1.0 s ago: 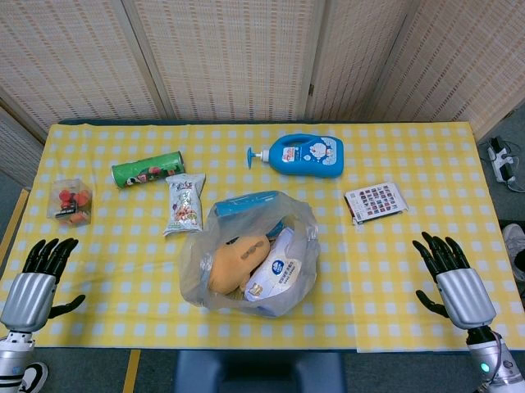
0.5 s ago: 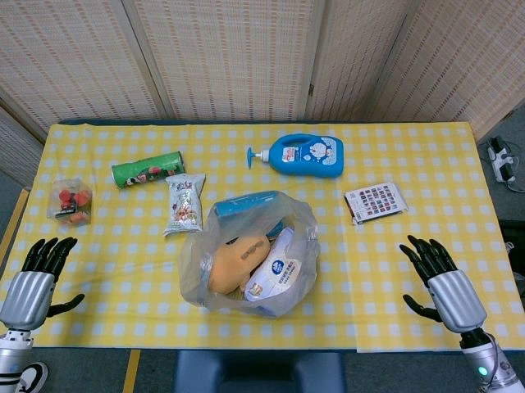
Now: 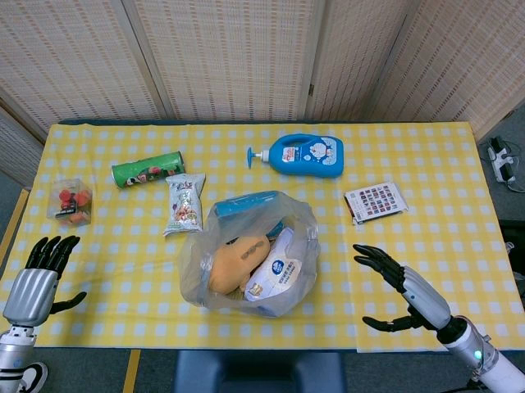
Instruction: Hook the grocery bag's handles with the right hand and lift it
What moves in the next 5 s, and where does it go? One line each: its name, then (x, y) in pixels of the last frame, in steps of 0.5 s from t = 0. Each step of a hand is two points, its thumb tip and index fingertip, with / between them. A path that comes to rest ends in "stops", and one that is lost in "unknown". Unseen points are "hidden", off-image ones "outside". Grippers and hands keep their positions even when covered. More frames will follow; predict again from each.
left robot hand: (86, 293)/(80, 237) (84, 292)/(77, 236) (83, 291)/(75, 235) (84, 290)/(76, 234) (85, 287)/(77, 231) (86, 287)/(79, 231) (83, 284)/(75, 229) (79, 282)/(69, 227) (78, 282)/(68, 226) (77, 280)/(66, 225) (75, 279)/(62, 223)
right robot hand: (363, 318)/(354, 258) (348, 318)/(331, 252) (338, 311)/(312, 243) (326, 304)/(294, 238) (314, 311)/(277, 244) (311, 337)/(270, 269) (291, 328)/(253, 264) (273, 336)/(233, 275) (268, 339)/(224, 279) (268, 341)/(223, 281) (267, 348)/(218, 289)

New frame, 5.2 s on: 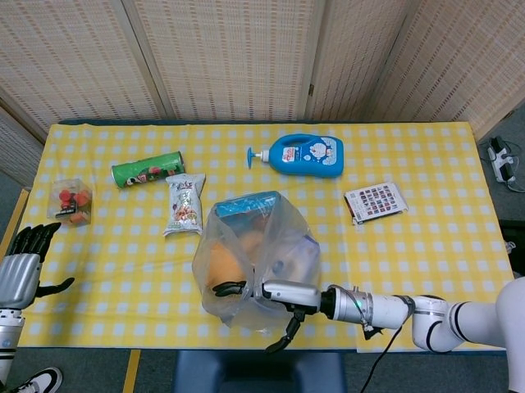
translucent plastic grocery bag with groceries: (255, 262) (254, 263) (251, 266) (246, 272) (243, 275) (244, 275) (248, 269) (250, 261) (252, 254) (260, 239) (275, 215)
right robot hand: (266, 351)/(215, 294) (250, 350)/(200, 294) (234, 354)/(182, 298) (220, 363)/(166, 306) (209, 363)/(156, 307) (207, 358)/(150, 302) (214, 330)/(158, 272) (232, 283)/(181, 222) (257, 230)/(215, 179) (269, 184)/(244, 151) (257, 147)/(249, 130)

